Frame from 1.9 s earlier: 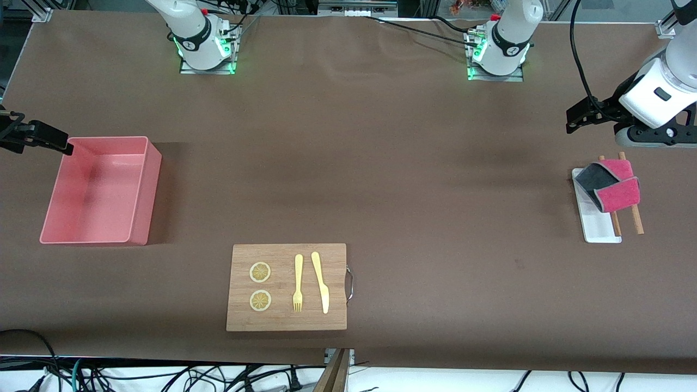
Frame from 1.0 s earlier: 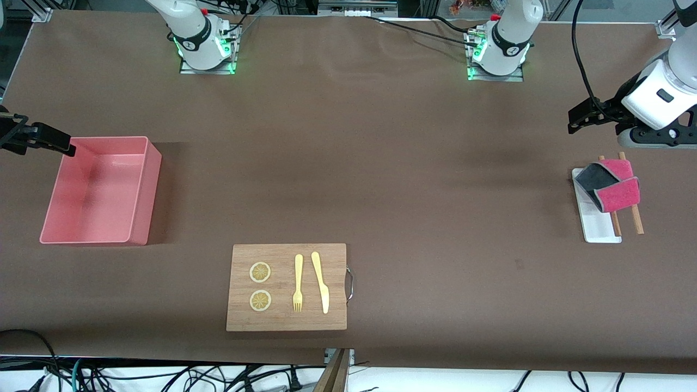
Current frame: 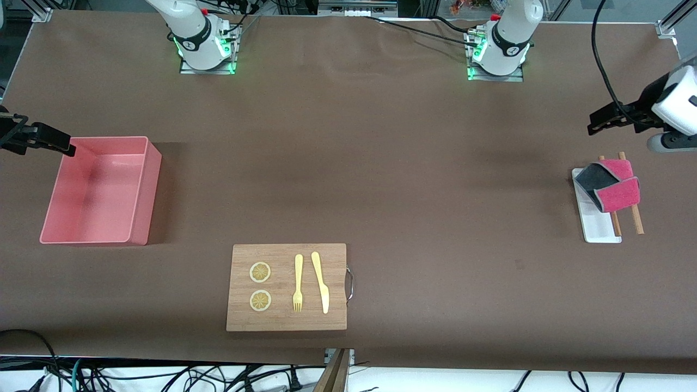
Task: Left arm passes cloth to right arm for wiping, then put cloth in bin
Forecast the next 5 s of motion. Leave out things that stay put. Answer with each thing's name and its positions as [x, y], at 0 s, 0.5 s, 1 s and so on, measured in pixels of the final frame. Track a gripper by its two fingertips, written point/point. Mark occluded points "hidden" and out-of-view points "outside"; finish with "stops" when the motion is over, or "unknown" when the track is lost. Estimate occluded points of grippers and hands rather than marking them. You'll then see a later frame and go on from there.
pink and grey cloth: [610, 184] [610, 184] [610, 184] [610, 184] [610, 184] [610, 184] [610, 185] [611, 185] [611, 185] [618, 187] [624, 196]
robot's left gripper: [590, 131]/[633, 128] [590, 138]/[631, 134] [595, 155]/[638, 152] [621, 183]/[658, 182] [630, 185]/[663, 185] [631, 190]/[659, 189] [628, 192]/[647, 191] [634, 192]/[640, 192] [637, 192]/[637, 192] [645, 190]/[645, 190] [658, 175]/[658, 175]
robot's right gripper: [27, 151]/[72, 153] [27, 151]/[72, 153] [27, 151]/[72, 153] [39, 157]/[83, 158] [58, 164]/[100, 164] [76, 172]/[117, 171] [116, 191]/[151, 194] [165, 200]/[199, 207] [196, 203]/[228, 213] [220, 208]/[250, 221] [256, 215]/[282, 231]

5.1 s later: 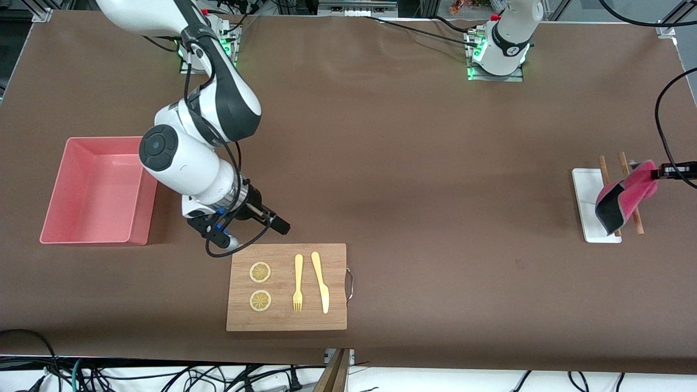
pink and grey cloth: [625, 197] [562, 198] [470, 199] [422, 201] [390, 203] [376, 200] [370, 196] stops
robot's left gripper: [654, 174]/[654, 174] [593, 175]/[594, 175] [492, 173]/[492, 173] [428, 181]/[428, 181] [394, 179]/[394, 179] [371, 176]/[371, 175] stops
robot's right gripper: [259, 214]/[285, 230] [282, 214]/[306, 232] [310, 218]/[331, 237] [324, 209]/[347, 226] [331, 206]/[353, 223] [336, 209]/[358, 226] [339, 207]/[362, 223] [345, 205]/[368, 221] [354, 206]/[370, 216] [363, 211]/[363, 212] [364, 210]/[364, 210]

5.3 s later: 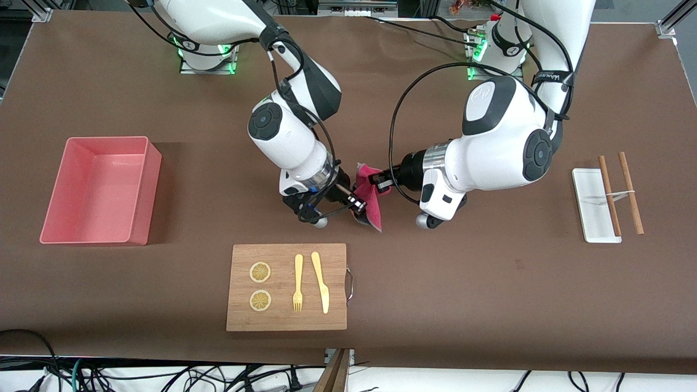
pink and grey cloth: [369, 196] [360, 210] [350, 219] [337, 202] [316, 183] [307, 181] [296, 184] [259, 190] [233, 194] [240, 192] [261, 191]
robot's left gripper: [371, 178]/[371, 178] [388, 189]/[388, 189] [409, 202]/[417, 194] [481, 184]/[506, 166] [527, 133]/[561, 117] [552, 110]/[589, 97] [555, 114]/[592, 102] [558, 119]/[596, 109] [581, 136]/[620, 125] [590, 145]/[629, 133] [603, 140]/[645, 130]
robot's right gripper: [362, 213]/[362, 213] [349, 216]/[349, 216] [340, 215]/[340, 216] [326, 195]/[326, 195] [304, 175]/[304, 175] [291, 179]/[291, 179] [272, 185]/[273, 185] [215, 194]/[216, 194] [175, 201]/[175, 201] [207, 209]/[207, 209] [267, 206]/[267, 206]

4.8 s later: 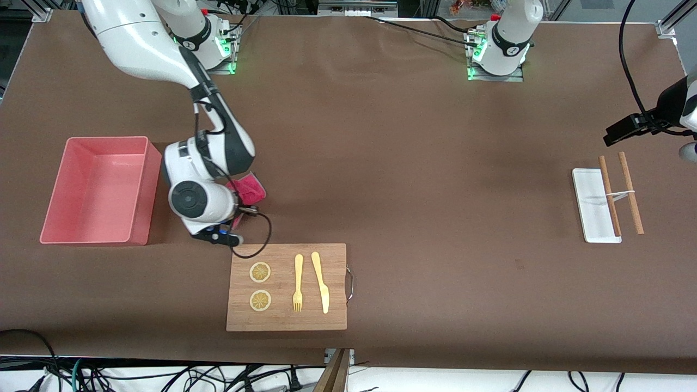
pink and grey cloth: [244, 191] [283, 191] [316, 192] [305, 192] [264, 202] [223, 203] [166, 187] [106, 166] [84, 171] [110, 184] [115, 186]
robot's left gripper: [607, 141]/[648, 130] [599, 138]/[641, 128] [599, 136]/[641, 127] [598, 136]/[640, 127] [597, 136]/[639, 127] [595, 135]/[637, 127] [589, 134]/[632, 126] [589, 134]/[631, 126] stops
robot's right gripper: [242, 208]/[242, 208] [295, 202]/[295, 203] [326, 199]/[326, 199] [290, 193]/[290, 193] [220, 202]/[220, 202] [180, 201]/[180, 201] [133, 173]/[133, 173] [64, 149]/[64, 149] [44, 157]/[44, 157] [79, 176]/[79, 176] [77, 181]/[93, 179]

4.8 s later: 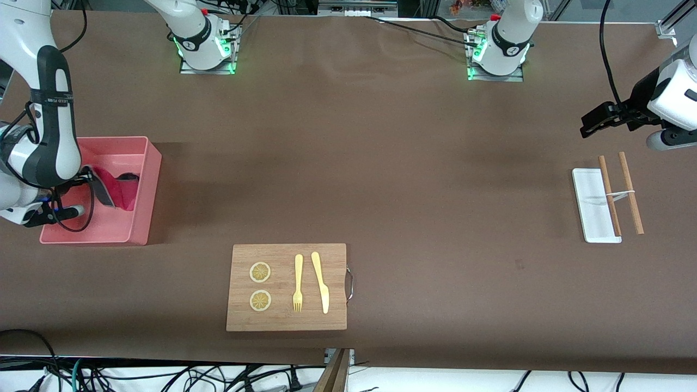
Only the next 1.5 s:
robot's right gripper: [86, 178]/[91, 178] [56, 183]/[86, 180] [46, 160]/[85, 156] [32, 141]/[80, 134]

